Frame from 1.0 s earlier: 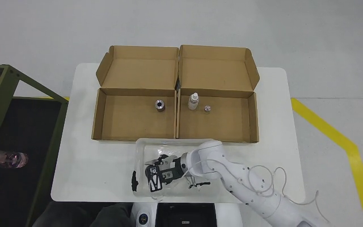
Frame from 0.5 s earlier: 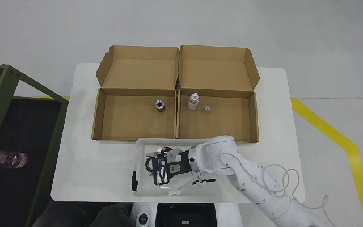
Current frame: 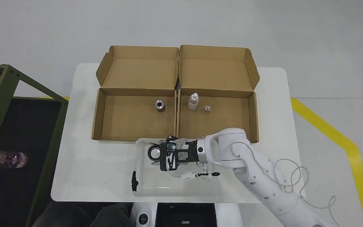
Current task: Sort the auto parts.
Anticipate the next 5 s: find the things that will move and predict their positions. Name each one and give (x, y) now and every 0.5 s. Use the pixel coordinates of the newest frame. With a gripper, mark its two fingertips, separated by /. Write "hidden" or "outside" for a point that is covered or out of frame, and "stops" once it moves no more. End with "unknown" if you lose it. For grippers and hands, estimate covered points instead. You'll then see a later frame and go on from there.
dark metal cylindrical sleeve: (155, 153) (154, 139) (154, 128) (154, 119) (156, 118) hidden hidden hidden hidden (163, 119) (163, 119)
robot's right gripper: (153, 163)/(152, 144) (152, 153)/(153, 133) (149, 134)/(152, 116) (149, 126)/(153, 110) (152, 126)/(155, 110) (155, 126)/(159, 111) (157, 126)/(160, 111) (153, 126)/(157, 108) (149, 124)/(153, 102) (165, 140)/(170, 112) (191, 140)/(200, 114)

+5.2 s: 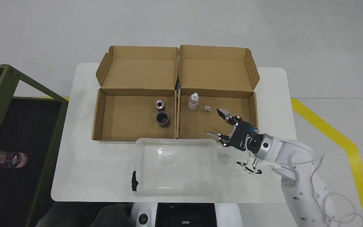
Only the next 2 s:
robot's right gripper: (204, 134)/(217, 110) (236, 136)/(256, 113) (252, 140)/(279, 115) (255, 139)/(284, 113) (255, 139)/(284, 113)

